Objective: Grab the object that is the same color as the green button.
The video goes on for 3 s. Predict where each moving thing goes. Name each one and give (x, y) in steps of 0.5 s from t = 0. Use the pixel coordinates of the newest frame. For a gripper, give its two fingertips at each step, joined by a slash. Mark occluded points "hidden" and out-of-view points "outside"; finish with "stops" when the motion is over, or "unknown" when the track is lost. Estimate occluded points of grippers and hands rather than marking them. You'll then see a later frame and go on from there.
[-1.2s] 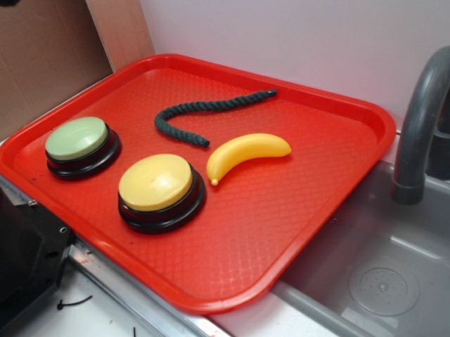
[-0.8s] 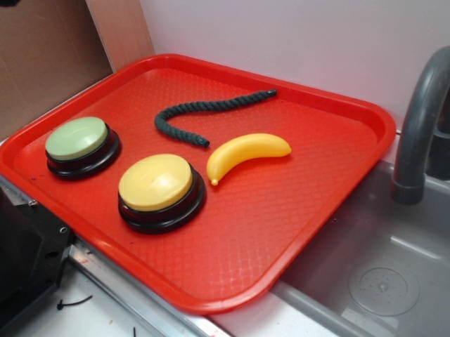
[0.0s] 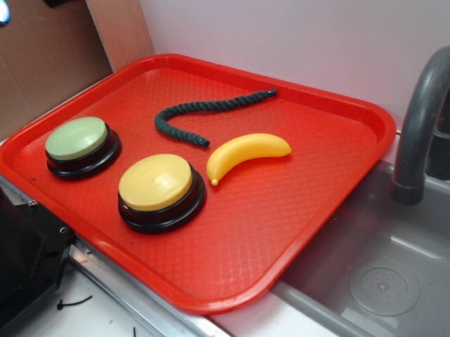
robot's right gripper: (8, 26)/(73, 5) (69, 59)/(131, 30) (132, 103)/(182, 78) (163, 139)/(207, 116) (180, 151)/(217, 129) (188, 148)/(211, 135) (181, 138)/(195, 131)

